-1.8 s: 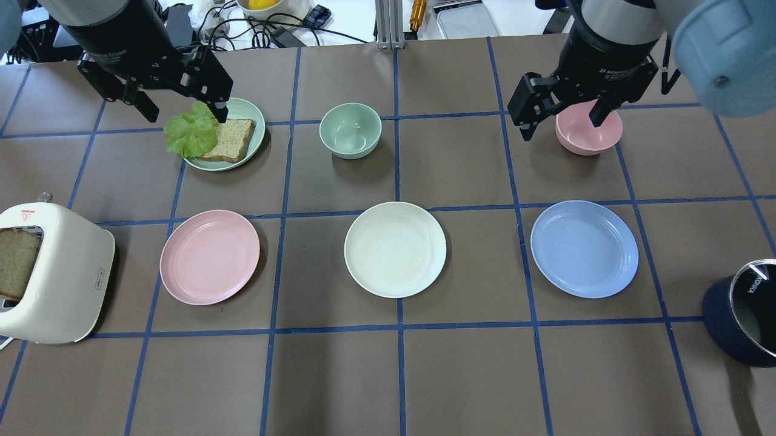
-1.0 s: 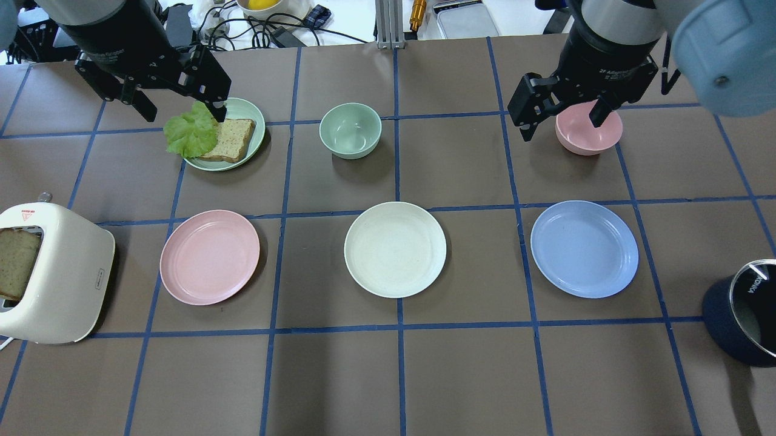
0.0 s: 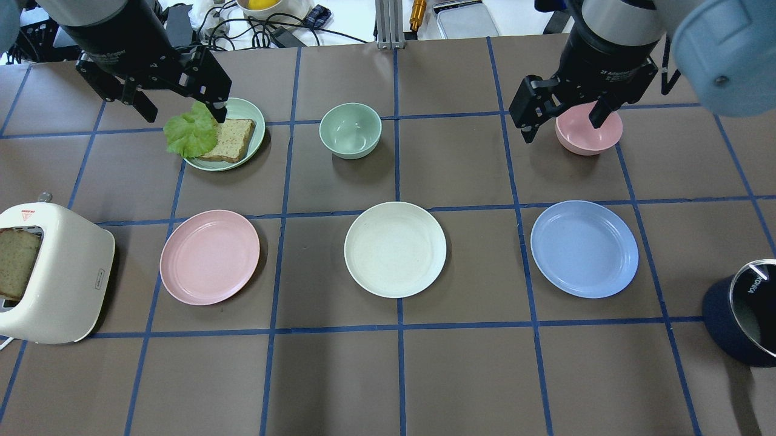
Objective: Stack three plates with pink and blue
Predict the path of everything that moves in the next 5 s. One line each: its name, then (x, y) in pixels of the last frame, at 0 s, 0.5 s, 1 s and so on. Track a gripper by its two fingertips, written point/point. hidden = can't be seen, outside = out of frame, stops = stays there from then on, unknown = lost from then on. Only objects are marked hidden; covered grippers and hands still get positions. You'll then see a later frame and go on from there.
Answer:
pink plate: (210, 257) (210, 257) (210, 257) (210, 257) (210, 257) (210, 257) (210, 257) (214, 250) (223, 233) (251, 216) (330, 214)
robot's left gripper: (157, 118)/(221, 118) (158, 120)/(222, 120) (158, 121)/(222, 121) (170, 147)/(231, 146) (216, 214)/(265, 214) (229, 251)/(272, 252) (245, 257)/(270, 257) (254, 252)/(262, 252) (269, 223)/(272, 223) (293, 192)/(295, 192) (376, 192)/(378, 192)
robot's right gripper: (535, 136)/(596, 122) (573, 136)/(631, 125) (602, 142)/(659, 132) (616, 163)/(668, 152) (618, 197)/(663, 187) (614, 204)/(657, 195) (614, 204)/(656, 195) (625, 204)/(665, 197) (624, 210)/(661, 204) (620, 216)/(652, 212) (618, 226)/(644, 222)

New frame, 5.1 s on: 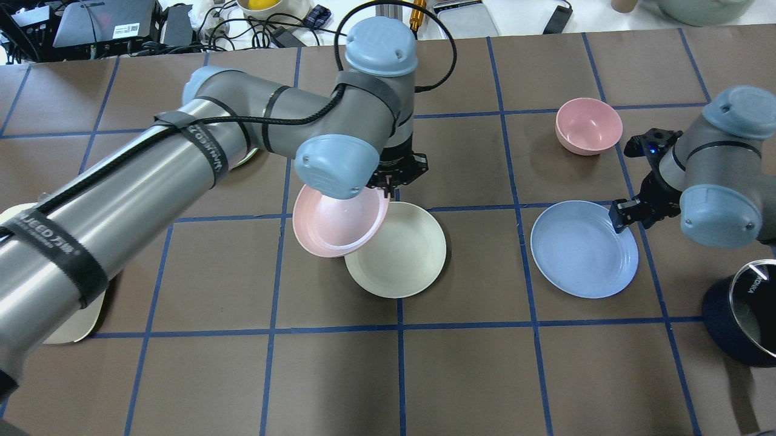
pink plate: (341, 216) (386, 228) (394, 245) stops
blue plate: (584, 248) (584, 248) (584, 248) (585, 244) (585, 240) (591, 233) (594, 221) (584, 206) (546, 182) (496, 182) (463, 195)
robot's left gripper: (387, 193)/(390, 192) (438, 216)/(440, 216) (439, 231)/(442, 231) (431, 235)/(450, 234) (419, 206)/(466, 201) (358, 153)/(410, 150) (259, 120)/(316, 117) (206, 123)/(266, 120) (185, 134)/(244, 129) (178, 135)/(237, 130) (177, 136)/(237, 130)
robot's right gripper: (618, 228)/(644, 224) (620, 232)/(643, 229) (621, 234)/(638, 232) (623, 234)/(636, 232) (627, 233)/(633, 232) (639, 223)/(641, 223) (647, 204)/(649, 204) (634, 195)/(636, 195) (601, 179)/(604, 180) (550, 182)/(552, 182) (508, 196)/(510, 197)

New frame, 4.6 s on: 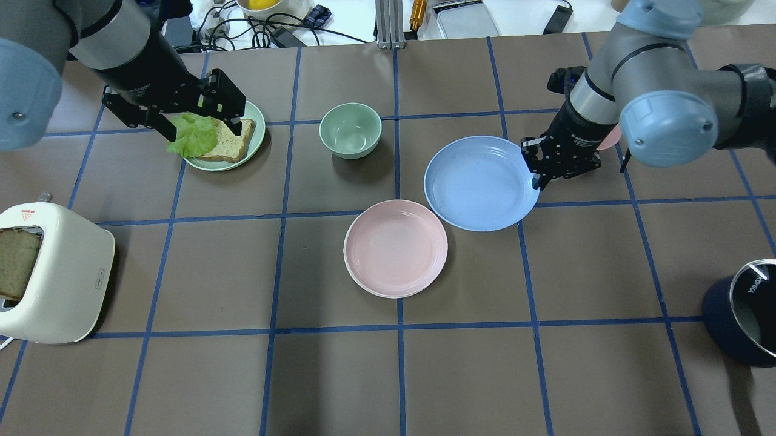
blue plate: (481, 183) (456, 200) (432, 216) (411, 232) (396, 246) stops
robot's right gripper: (536, 185)/(538, 185) (498, 202)/(500, 203) (474, 226)/(476, 226) (457, 243)/(460, 243) (450, 248)/(452, 248) (447, 247)/(449, 248) (446, 247)/(449, 247) (434, 239)/(455, 244) (425, 201)/(464, 209) (453, 165)/(496, 168) (501, 150)/(545, 147)

